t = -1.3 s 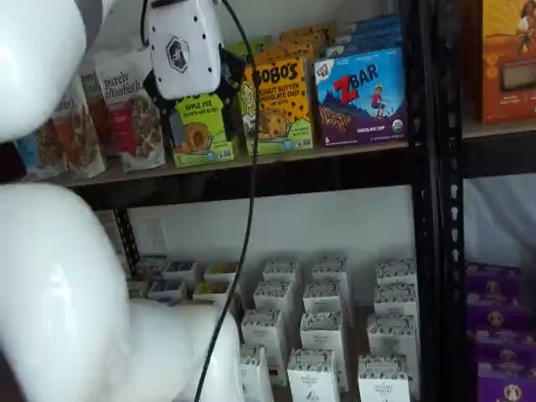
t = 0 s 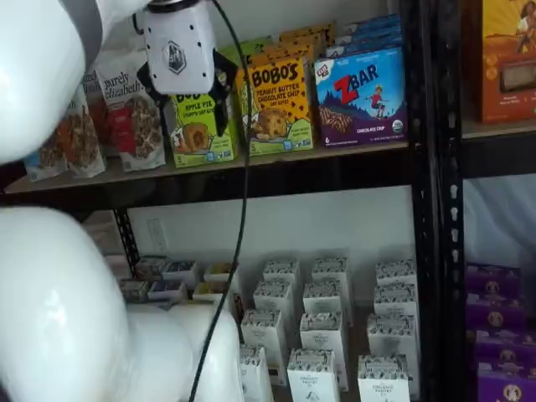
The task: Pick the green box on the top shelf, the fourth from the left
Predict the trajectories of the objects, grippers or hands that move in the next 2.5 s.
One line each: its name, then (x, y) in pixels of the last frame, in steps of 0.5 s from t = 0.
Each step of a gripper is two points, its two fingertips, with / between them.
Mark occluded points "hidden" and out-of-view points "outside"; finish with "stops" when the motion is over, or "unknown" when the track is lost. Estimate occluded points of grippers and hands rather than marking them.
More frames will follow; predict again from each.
white gripper with black fingers: (166, 140)/(220, 136) (160, 133)/(211, 129) (163, 127)/(210, 125) (171, 118)/(216, 115) (169, 115)/(214, 111) (167, 111)/(211, 108)

